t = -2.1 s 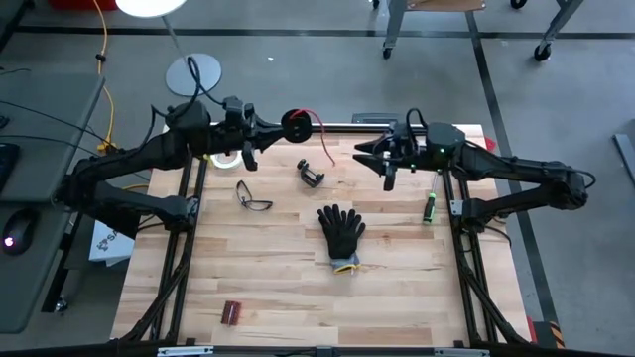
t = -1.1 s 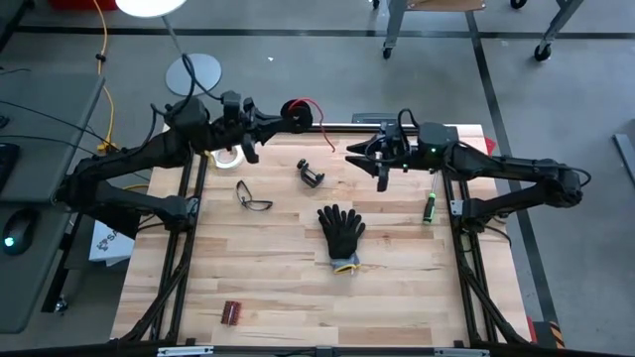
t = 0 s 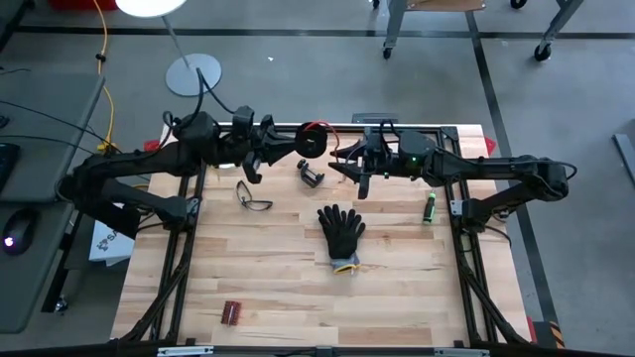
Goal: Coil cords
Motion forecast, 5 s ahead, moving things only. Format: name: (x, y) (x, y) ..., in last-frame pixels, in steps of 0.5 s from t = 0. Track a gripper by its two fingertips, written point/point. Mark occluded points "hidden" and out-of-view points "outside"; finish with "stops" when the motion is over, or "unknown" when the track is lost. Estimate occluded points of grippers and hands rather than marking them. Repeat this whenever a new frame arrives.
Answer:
black spool of red wire: (311, 140) (310, 141) (309, 136) (313, 124) (320, 109) (326, 93) (344, 114) (338, 100) (331, 94) (319, 95) (316, 97)
robot's left gripper: (301, 142)/(301, 142) (299, 141)/(299, 141) (301, 145)/(301, 145) (295, 121)/(295, 121) (291, 103)/(291, 103) (316, 94)/(316, 94) (333, 109)/(333, 109) (326, 92)/(326, 92) (320, 87)/(320, 87) (305, 92)/(305, 92) (301, 90)/(301, 90)
robot's right gripper: (328, 163)/(330, 154) (328, 164)/(329, 157) (328, 161)/(329, 161) (328, 164)/(328, 164) (328, 164)/(328, 164) (328, 162)/(328, 162) (328, 163)/(328, 163) (320, 170)/(320, 170) (316, 174)/(318, 164) (316, 160)/(319, 149) (316, 147)/(318, 134)

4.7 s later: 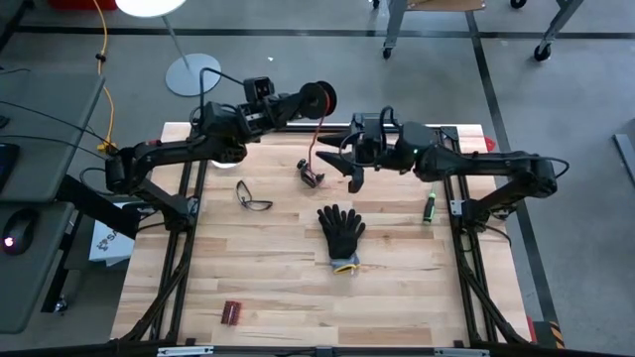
black spool of red wire: (317, 100) (314, 95) (311, 91) (309, 87) (309, 86) (315, 103) (321, 120) (321, 126) (310, 140) (299, 155) (284, 157)
robot's left gripper: (305, 95)/(305, 95) (299, 87)/(299, 87) (297, 87)/(297, 87) (295, 84)/(295, 84) (295, 82)/(295, 82) (295, 89)/(295, 89) (308, 112)/(308, 112) (313, 117)/(313, 117) (301, 134)/(301, 134) (292, 144)/(292, 144) (275, 154)/(275, 154)
robot's right gripper: (316, 152)/(317, 140) (313, 145)/(316, 132) (304, 150)/(307, 138) (304, 157)/(307, 148) (305, 159)/(305, 158) (306, 152)/(306, 152) (304, 153)/(304, 153) (295, 150)/(295, 150) (295, 137)/(295, 137) (297, 134)/(297, 134) (302, 129)/(302, 129)

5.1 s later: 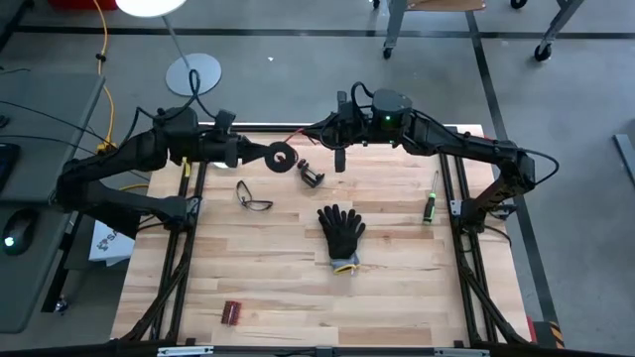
black spool of red wire: (281, 157) (275, 151) (268, 146) (282, 142) (292, 138) (294, 138) (295, 138) (292, 139) (294, 139) (288, 136) (281, 132)
robot's left gripper: (273, 150)/(273, 150) (273, 156)/(273, 156) (269, 152)/(269, 152) (281, 142)/(281, 142) (288, 139)/(288, 139) (289, 140)/(289, 140) (290, 140)/(290, 140) (287, 141)/(287, 141) (288, 139)/(288, 139) (282, 136)/(282, 136) (280, 135)/(280, 135)
robot's right gripper: (303, 129)/(303, 129) (317, 116)/(317, 116) (318, 124)/(318, 124) (320, 135)/(321, 125) (319, 140)/(322, 126) (318, 140)/(321, 125) (315, 150)/(317, 135) (319, 133)/(324, 118) (316, 134)/(320, 119) (318, 134)/(320, 125) (319, 130)/(319, 129)

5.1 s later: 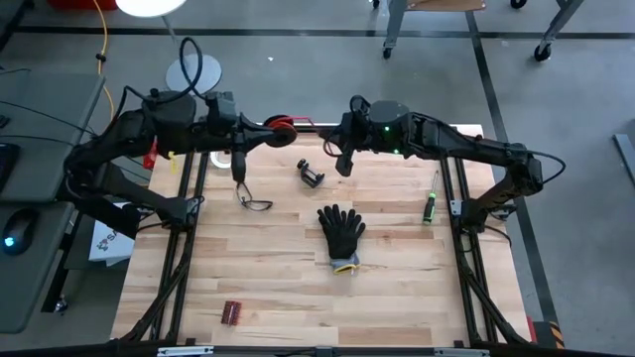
black spool of red wire: (280, 131) (267, 115) (300, 92) (337, 111) (335, 118) (305, 152) (286, 150) (275, 146) (274, 146) (282, 150) (283, 148)
robot's left gripper: (276, 132)/(276, 132) (262, 115)/(262, 115) (291, 90)/(291, 90) (328, 105)/(328, 105) (326, 110)/(326, 110) (300, 140)/(300, 140) (283, 156)/(283, 156) (271, 142)/(271, 142) (270, 149)/(270, 149) (278, 154)/(278, 154) (280, 153)/(280, 153)
robot's right gripper: (320, 133)/(320, 133) (320, 140)/(320, 140) (314, 142)/(314, 142) (306, 139)/(306, 139) (306, 137)/(306, 137) (305, 134)/(305, 134) (305, 133)/(305, 133) (305, 136)/(305, 136) (310, 149)/(311, 143) (316, 147)/(320, 132) (321, 155)/(324, 140)

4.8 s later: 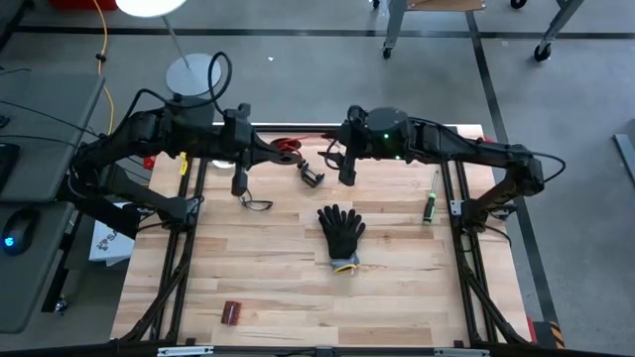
black spool of red wire: (287, 151) (277, 143) (278, 144) (279, 144) (277, 142) (278, 141) (279, 139) (280, 129) (283, 110) (302, 91) (315, 88)
robot's left gripper: (281, 154)/(281, 154) (273, 146)/(273, 146) (272, 148)/(272, 148) (274, 148)/(274, 148) (271, 147)/(271, 147) (271, 146)/(271, 146) (272, 145)/(272, 145) (273, 135)/(273, 135) (277, 112)/(277, 112) (285, 82)/(285, 82) (322, 82)/(322, 82)
robot's right gripper: (318, 152)/(322, 138) (318, 152)/(321, 137) (317, 145)/(322, 130) (315, 143)/(320, 129) (311, 144)/(316, 130) (315, 142)/(320, 128) (316, 138)/(317, 137) (313, 152)/(313, 152) (315, 163)/(315, 163) (311, 160)/(311, 160) (291, 148)/(291, 148)

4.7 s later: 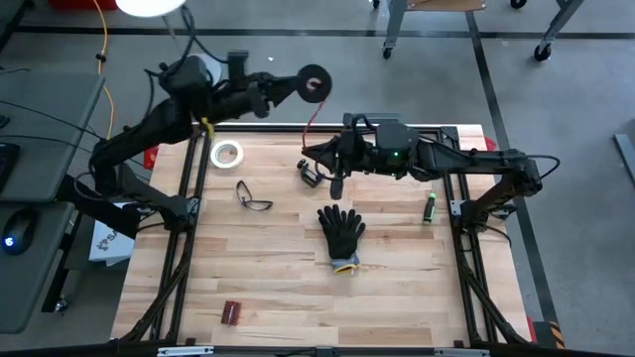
black spool of red wire: (314, 83) (315, 91) (317, 99) (308, 117) (292, 141) (277, 166) (269, 143) (268, 125) (277, 113) (287, 112) (292, 114)
robot's left gripper: (301, 78)/(301, 78) (320, 89)/(320, 89) (301, 94)/(301, 94) (309, 107)/(309, 107) (296, 130)/(296, 130) (273, 158)/(273, 158) (264, 140)/(264, 140) (266, 121)/(266, 121) (273, 108)/(273, 108) (293, 110)/(293, 110) (291, 118)/(291, 118)
robot's right gripper: (304, 151)/(304, 151) (290, 145)/(290, 145) (291, 137)/(291, 137) (286, 128)/(286, 128) (287, 120)/(287, 120) (287, 122)/(287, 122) (288, 124)/(288, 124) (292, 127)/(292, 127) (293, 128)/(293, 128) (291, 136)/(292, 133) (311, 146)/(313, 133)

